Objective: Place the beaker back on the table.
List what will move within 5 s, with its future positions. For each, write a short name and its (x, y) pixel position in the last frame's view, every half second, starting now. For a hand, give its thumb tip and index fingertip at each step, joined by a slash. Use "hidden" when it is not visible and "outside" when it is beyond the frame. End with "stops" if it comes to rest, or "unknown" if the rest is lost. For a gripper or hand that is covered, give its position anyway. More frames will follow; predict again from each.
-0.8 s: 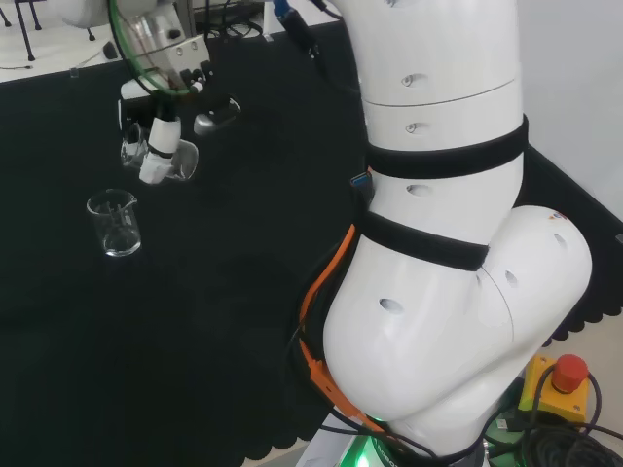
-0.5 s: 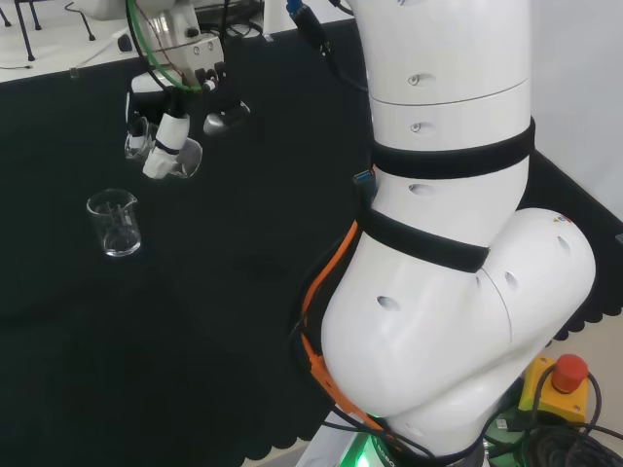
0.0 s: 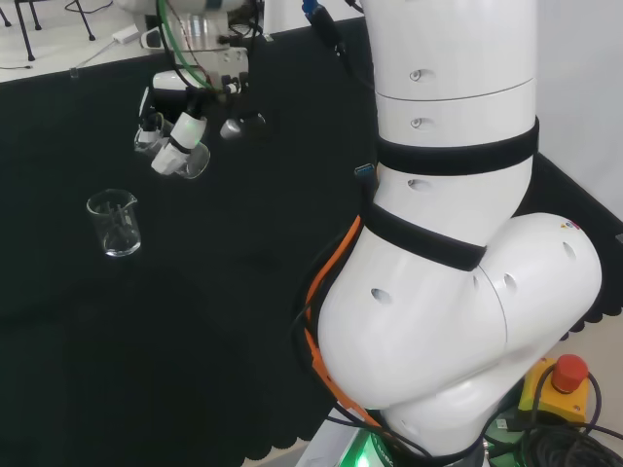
clear glass beaker: (172, 149) (184, 161) (187, 176) (190, 191) (184, 196) (183, 195) (188, 195) (193, 197) (198, 198) stops
white five-fingered robot hand: (160, 167)/(143, 143) (171, 178)/(159, 149) (174, 192)/(163, 163) (177, 206)/(167, 176) (170, 211)/(161, 181) (168, 210)/(160, 180) (172, 210)/(166, 180) (177, 211)/(172, 181) (182, 213)/(179, 183) (185, 208)/(179, 174) (188, 202)/(179, 162)

